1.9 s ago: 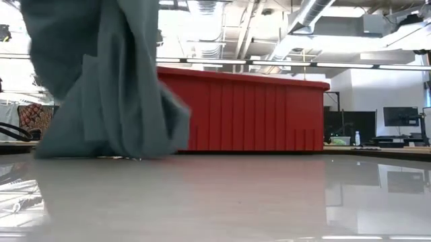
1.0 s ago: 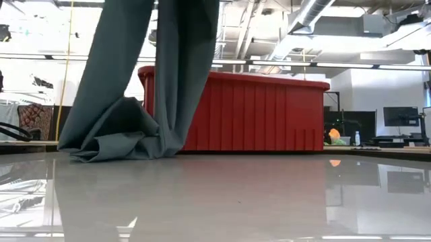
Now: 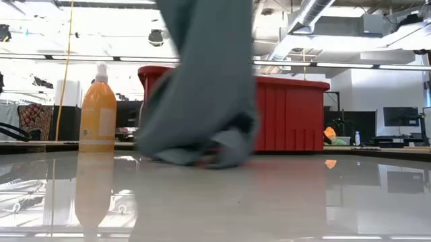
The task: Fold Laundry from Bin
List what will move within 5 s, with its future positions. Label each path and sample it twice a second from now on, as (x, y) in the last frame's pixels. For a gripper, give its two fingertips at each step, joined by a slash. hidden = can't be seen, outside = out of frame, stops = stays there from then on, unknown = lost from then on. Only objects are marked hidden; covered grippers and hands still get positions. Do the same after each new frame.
gray-green pants: (205, 61) (250, 61) (243, 61) (254, 61) (281, 61) (278, 60) (259, 58) (209, 68) (145, 94) (130, 107) (125, 111)

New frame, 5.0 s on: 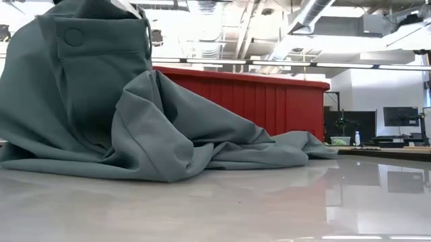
gray-green pants: (125, 111) (127, 111) (127, 111) (128, 111) (130, 113) (135, 112) (138, 112) (143, 111) (152, 107) (161, 102) (169, 103)
left gripper: (77, 5)/(84, 5) (91, 11)/(98, 11) (93, 12)/(100, 12) (94, 15)/(101, 15) (96, 19)/(103, 19) (103, 15)/(110, 15) (110, 13)/(116, 13) (114, 11)/(121, 11) outside outside outside
right gripper: outside outside outside (116, 6)/(127, 15) (107, 14)/(126, 24) (107, 29)/(130, 38) (111, 47)/(126, 52) (114, 62)/(123, 63) outside outside outside

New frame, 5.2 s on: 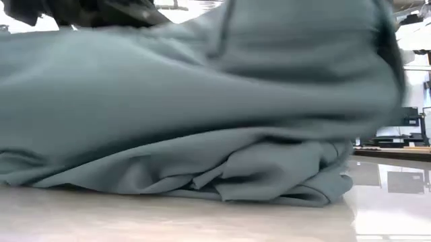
gray-green pants: (199, 108) (215, 109) (215, 109) (215, 109) (215, 109) (215, 110) (217, 111) (218, 114) (215, 119) stops
left gripper: (168, 32)/(175, 27) (189, 17)/(197, 13) (187, 16)/(196, 13) (185, 15)/(195, 12) (189, 13)/(203, 12) (194, 23)/(216, 20) (201, 33)/(230, 29) (199, 28)/(226, 24) outside outside outside

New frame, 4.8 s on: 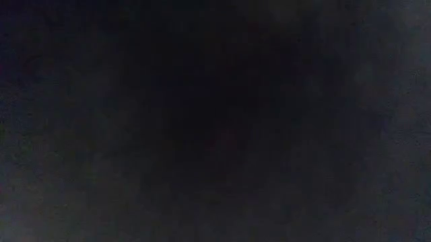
gray-green pants: (215, 121) (215, 121) (215, 121) (215, 121) (215, 121) (215, 121) (215, 121) (219, 119) (269, 84) (226, 83) (216, 82)

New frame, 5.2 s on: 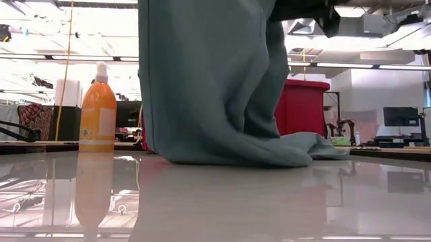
gray-green pants: (215, 82) (193, 84) (187, 84) (187, 84) (187, 84) (201, 77) (225, 67) (251, 59) (268, 80) (257, 68) (264, 58)
right gripper: (263, 12)/(265, 20) outside (248, 1)/(251, 3) (244, 9)/(247, 12) (241, 17)/(243, 21) outside outside outside outside outside outside

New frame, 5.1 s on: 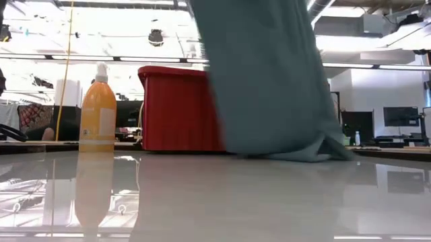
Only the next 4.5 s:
gray-green pants: (267, 57) (253, 61) (241, 59) (229, 58) (182, 57) (249, 66) (281, 61) (226, 60) (148, 86) (125, 94)

